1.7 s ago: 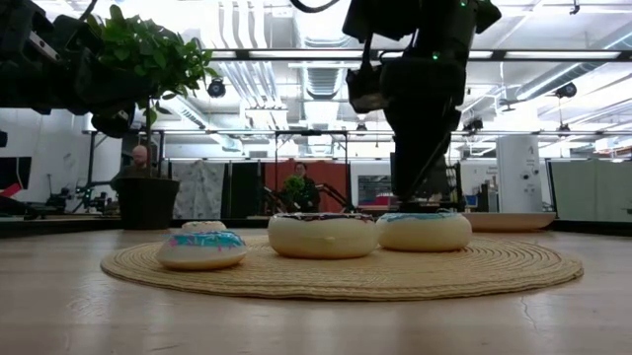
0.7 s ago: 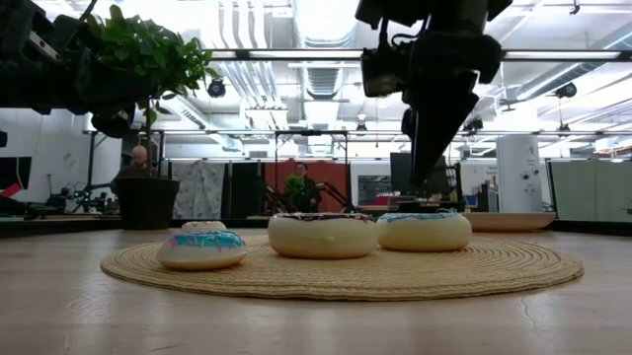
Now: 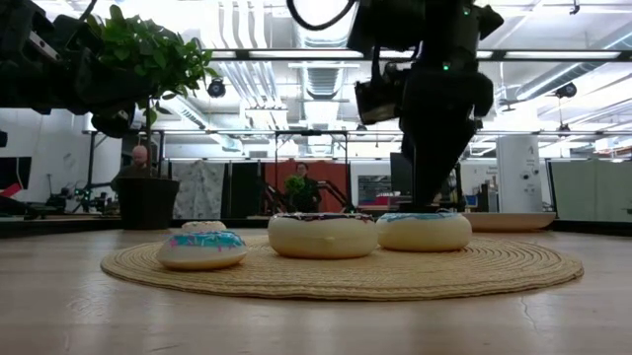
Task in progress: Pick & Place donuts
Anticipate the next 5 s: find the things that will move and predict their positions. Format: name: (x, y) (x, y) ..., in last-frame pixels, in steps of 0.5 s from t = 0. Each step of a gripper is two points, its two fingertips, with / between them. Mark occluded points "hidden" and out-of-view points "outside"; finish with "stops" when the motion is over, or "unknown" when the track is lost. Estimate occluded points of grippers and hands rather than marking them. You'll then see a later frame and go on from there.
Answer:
large donut with light blue icing: (424, 232) (424, 232) (426, 232) (424, 229) (421, 226) (417, 223) (391, 193) (344, 134) (302, 73) (278, 22) (256, 17)
small blue donut with pink sprinkles: (201, 250) (201, 250) (205, 250) (209, 250) (214, 250) (218, 250) stops
robot's right gripper: (421, 208)/(419, 212) (419, 226)/(418, 227) (426, 237)/(426, 236) (425, 236)/(426, 236) (426, 236)/(426, 236) (419, 230)/(420, 230) (392, 198)/(394, 201) (345, 141)/(348, 148) (305, 84)/(308, 92) (281, 32)/(283, 43) (265, 33)/(268, 42)

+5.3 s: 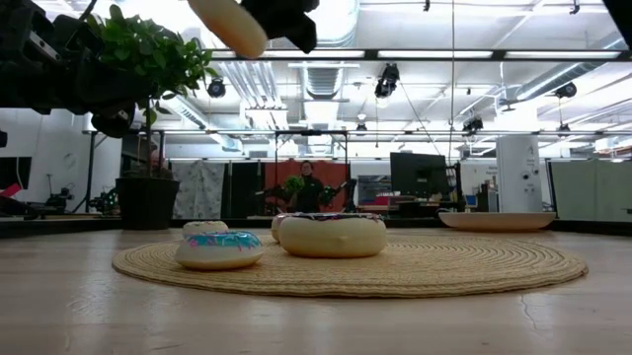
large donut with light blue icing: (227, 21) (205, 28) stops
robot's left gripper: (154, 96)/(154, 96) (154, 96)/(154, 96) (154, 96)/(154, 96) (154, 96)/(154, 96) (155, 85)/(155, 85) (154, 67)/(154, 67) (151, 36)/(151, 36) (156, 0)/(156, 0) (163, 13)/(163, 13) (168, 16)/(168, 15) (170, 42)/(171, 3)
robot's right gripper: (235, 31)/(239, 40) (214, 36)/(219, 44) (216, 40)/(221, 48) stops

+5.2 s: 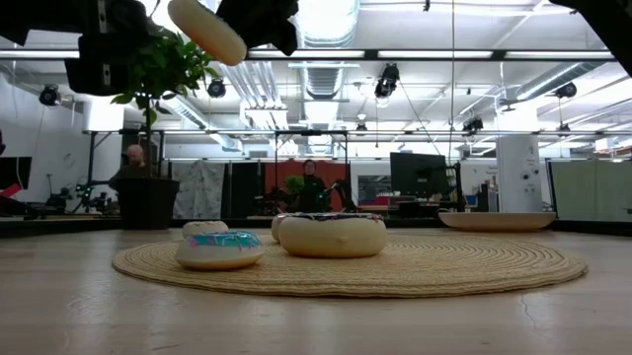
robot's left gripper: (165, 46)/(166, 1) (155, 48)/(162, 5) (167, 28)/outside (176, 34)/outside (176, 30)/outside (188, 30)/outside (188, 35)/outside (192, 46)/(209, 10) (192, 50)/(211, 14) (203, 40)/(219, 5) (205, 34)/(216, 11)

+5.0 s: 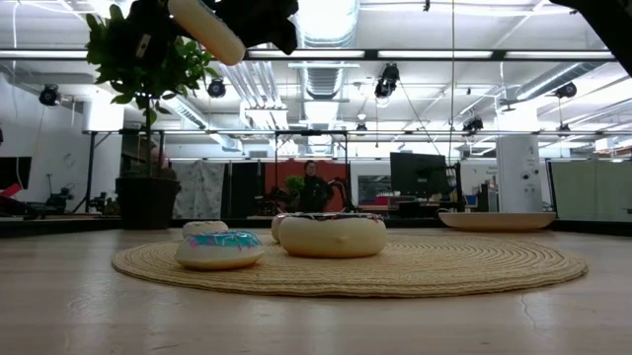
large donut with light blue icing: (206, 28) (206, 28) (206, 28) (205, 27) (204, 27) (203, 27) (200, 22) (182, 0) hidden hidden hidden
robot's left gripper: (205, 34)/(216, 11) (205, 33)/(216, 11) (206, 32)/(215, 13) (206, 31)/(215, 12) (206, 31)/(215, 12) (206, 31)/(215, 12) (203, 29)/(212, 10) outside outside outside outside
robot's right gripper: (214, 36)/(222, 49) (214, 36)/(222, 49) (214, 37)/(222, 49) (214, 37)/(222, 50) (212, 32)/(224, 54) (212, 32)/(226, 56) outside/(243, 25) outside outside stops

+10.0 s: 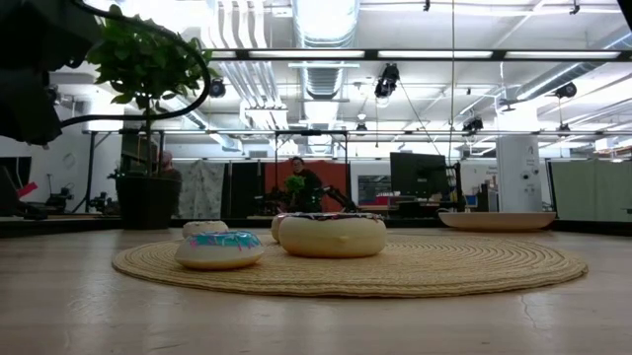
robot's left gripper: outside outside outside outside outside (91, 81)/(59, 45) (132, 86)/(112, 63) (151, 83)/(136, 62) (178, 75)/(167, 54) (193, 74)/(186, 53) (207, 71)/(202, 49)
robot's right gripper: outside outside outside outside outside outside/(302, 1) outside/(327, 15) (347, 1)/(348, 22) outside/(379, 12) outside/(423, 21) (443, 3)/(439, 27)

